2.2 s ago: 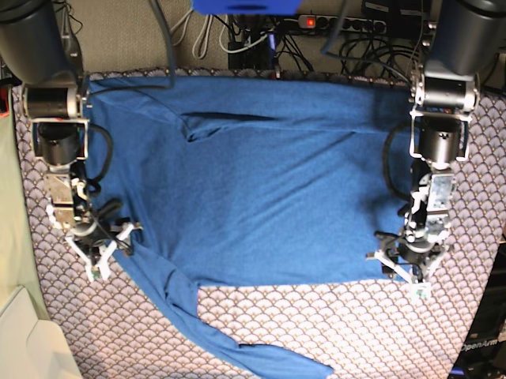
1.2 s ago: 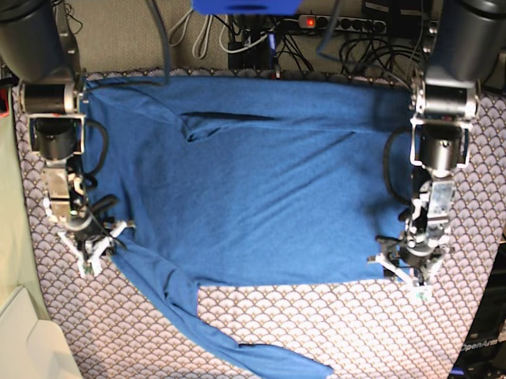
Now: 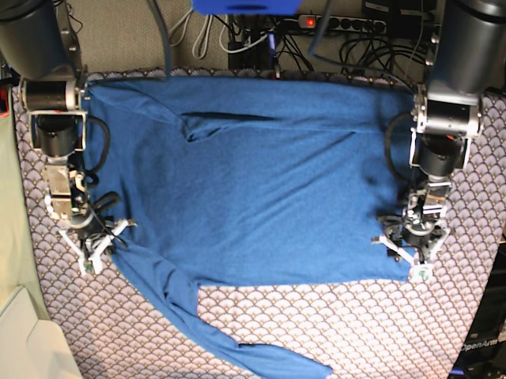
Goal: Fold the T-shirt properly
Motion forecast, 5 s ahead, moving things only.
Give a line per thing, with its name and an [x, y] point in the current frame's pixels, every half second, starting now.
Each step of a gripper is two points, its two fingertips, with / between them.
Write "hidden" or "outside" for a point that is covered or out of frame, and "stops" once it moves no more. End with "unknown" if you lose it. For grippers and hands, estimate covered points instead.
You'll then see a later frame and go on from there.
blue long-sleeved T-shirt: [249, 192] [249, 192] [249, 192] [249, 192] [249, 187] [247, 176] [245, 164] [243, 156] [243, 152] [242, 150] [242, 147]
robot's left gripper: [415, 257]/[395, 259] [413, 254]/[394, 255] [409, 251]/[406, 252] [408, 254]/[406, 254] [403, 266]/[402, 266] [420, 247]/[419, 247] [419, 225]/[418, 226] [441, 204]/[440, 204] [452, 189]/[451, 189] [449, 173]/[448, 173] [445, 161]/[444, 161]
robot's right gripper: [115, 249]/[114, 249] [115, 249]/[114, 249] [115, 249]/[114, 249] [115, 250]/[114, 250] [112, 258]/[111, 258] [94, 238]/[93, 238] [83, 198]/[82, 198] [92, 164]/[90, 165] [88, 149]/[87, 150] [91, 136]/[90, 137] [92, 130]/[91, 131]

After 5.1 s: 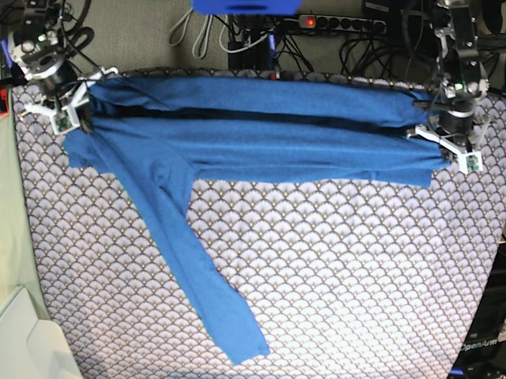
robot's left gripper: [445, 159]/[443, 160] [432, 149]/[431, 149] [446, 149]/[418, 153] [463, 161]/[435, 167] [465, 187]/[438, 194] [462, 192]/[436, 201] [463, 192]/[436, 200] [463, 193]/[436, 201] [457, 194]/[430, 201] [454, 198]/[426, 205] [454, 198]/[427, 205]
robot's right gripper: [92, 127]/[91, 127] [91, 118]/[90, 118] [104, 110]/[87, 119] [93, 120]/[73, 130] [98, 187]/[73, 200] [155, 216]/[127, 229] [172, 258]/[145, 266] [171, 253]/[145, 257] [172, 253]/[145, 257] [174, 250]/[160, 253] [167, 250]/[166, 251]

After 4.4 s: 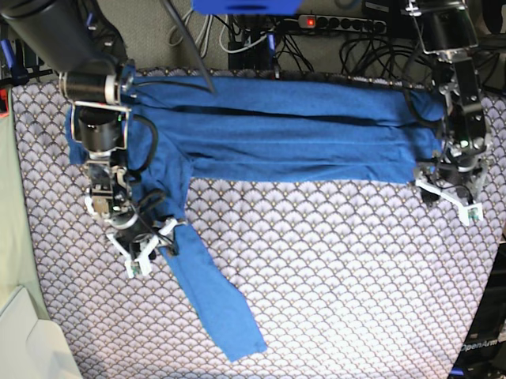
blue long-sleeved T-shirt: [242, 146] [242, 146] [242, 145] [242, 144] [247, 140] [251, 137] stops
robot's left gripper: [454, 198]/[427, 205] [454, 198]/[427, 205] [455, 197]/[428, 204] [455, 196]/[428, 203] [455, 196]/[428, 203] [454, 196]/[427, 203] [454, 196]/[427, 203] [454, 196]/[427, 203] [454, 196]/[427, 203] [443, 230]/[412, 232] [289, 269]/[256, 257]
robot's right gripper: [177, 250]/[159, 254] [167, 250]/[166, 250] [159, 244]/[158, 244] [149, 243]/[148, 243] [205, 208]/[204, 209] [257, 173]/[256, 174] [296, 149]/[295, 150] [323, 127]/[322, 128] [322, 118]/[320, 120] [331, 112]/[312, 135] [254, 138]/[230, 158]

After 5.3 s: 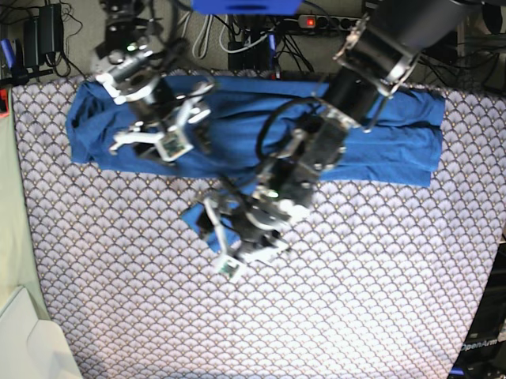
robot's left gripper: [230, 251]/[201, 233] [206, 227]/[182, 208] [210, 230]/[188, 210] [199, 219]/[198, 217] [221, 228]/[220, 227] [326, 234]/[325, 234] [410, 176]/[409, 176] [429, 179]/[428, 179] [429, 165]/[428, 165] [438, 165]/[437, 165] [445, 144]/[444, 144]
robot's right gripper: [206, 150]/[180, 165] [170, 153]/[143, 165] [169, 159]/[142, 171] [168, 164]/[141, 176] [168, 171]/[141, 183] [183, 177]/[155, 190] [207, 172]/[180, 188] [212, 171]/[185, 187] stops

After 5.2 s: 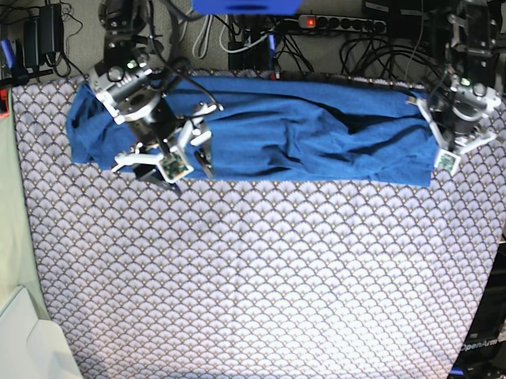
blue long-sleeved T-shirt: [254, 131] [254, 131] [254, 131] [254, 131] [254, 131] [254, 131] [253, 131] [251, 132] [250, 132] [249, 132] [238, 131]
robot's left gripper: [439, 144]/[438, 143] [419, 148]/[418, 147] [424, 149]/[420, 147] [452, 158]/[422, 145] [455, 140]/[426, 134] [451, 146]/[422, 141] [442, 144]/[415, 141] [431, 143]/[405, 141] [416, 145]/[411, 144] [418, 154]/[413, 154] [403, 149]/[398, 149]

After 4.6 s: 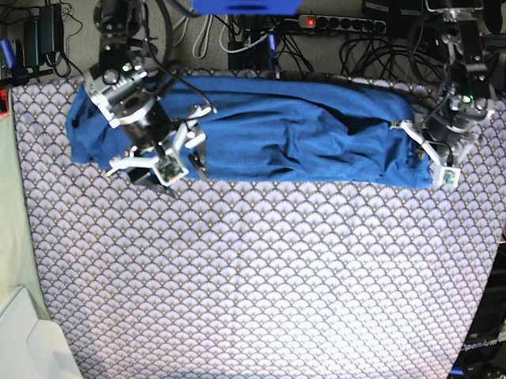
blue long-sleeved T-shirt: [249, 132] [235, 131] [221, 130] [206, 129] [202, 129] [198, 129] stops
robot's left gripper: [418, 157]/[413, 156] [395, 147]/[390, 146] [309, 144]/[303, 143] [254, 146]/[248, 146] [229, 141]/[223, 141] [230, 150]/[224, 150] [222, 163]/[216, 163] [209, 152]/[203, 152] [208, 145]/[198, 144] [209, 157]/[182, 154] [242, 143]/[241, 143]
robot's right gripper: [205, 176]/[178, 192] [200, 177]/[173, 194] [167, 200]/[139, 213] [145, 211]/[117, 223] [143, 210]/[115, 223] [143, 210]/[115, 223] [143, 209]/[115, 222] [138, 210]/[111, 223] [139, 210]/[111, 223] [139, 210]/[111, 223] [142, 209]/[115, 222]

